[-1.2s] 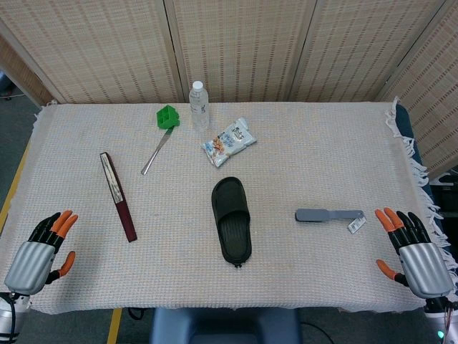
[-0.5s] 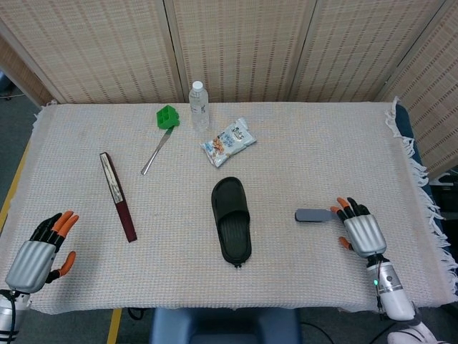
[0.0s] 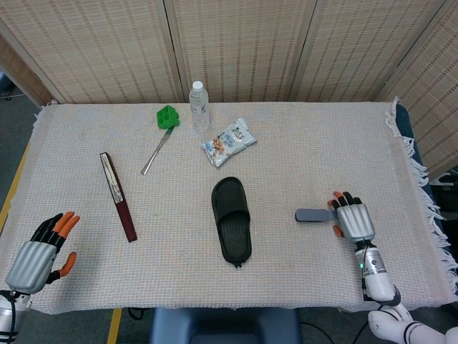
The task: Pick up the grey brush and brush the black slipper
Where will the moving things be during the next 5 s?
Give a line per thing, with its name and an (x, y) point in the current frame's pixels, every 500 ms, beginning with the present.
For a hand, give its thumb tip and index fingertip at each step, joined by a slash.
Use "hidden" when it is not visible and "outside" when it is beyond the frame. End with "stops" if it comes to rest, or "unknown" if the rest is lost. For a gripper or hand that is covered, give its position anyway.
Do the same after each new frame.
grey brush: (328, 215) (328, 217) (326, 219) (326, 219) (326, 219) (324, 214) (307, 207) (273, 200) (252, 200) stops
left hand: (74, 253)/(79, 216) (76, 254)/(82, 218) (73, 254)/(84, 221) (66, 254)/(85, 222) (63, 256)/(85, 222) stops
right hand: (334, 226)/(329, 203) (333, 223)/(333, 207) (333, 223)/(330, 208) (332, 223)/(329, 210) (332, 222)/(329, 210) (327, 218)/(326, 208) (311, 211)/(310, 202) (276, 204)/(276, 195) (256, 204)/(256, 196) stops

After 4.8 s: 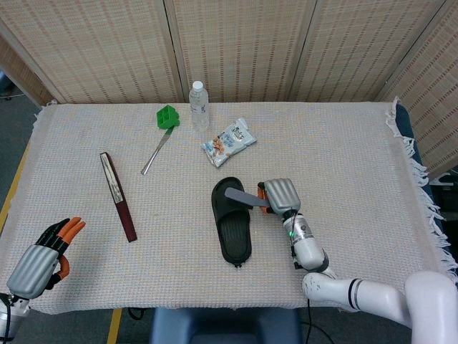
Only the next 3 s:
grey brush: (258, 201) (251, 201) (260, 203) (248, 201) (294, 212) (307, 220) (309, 222)
left hand: (62, 257)/(84, 223) (62, 257)/(84, 224) (63, 258)/(86, 224) (60, 257)/(83, 223) (67, 259)/(90, 226) (70, 259)/(93, 226) (71, 259)/(94, 226)
right hand: (262, 206)/(261, 198) (256, 205)/(255, 197) (266, 208)/(265, 200) (253, 205)/(253, 197) (301, 216)/(299, 208) (317, 226)/(310, 206) (321, 230)/(308, 193)

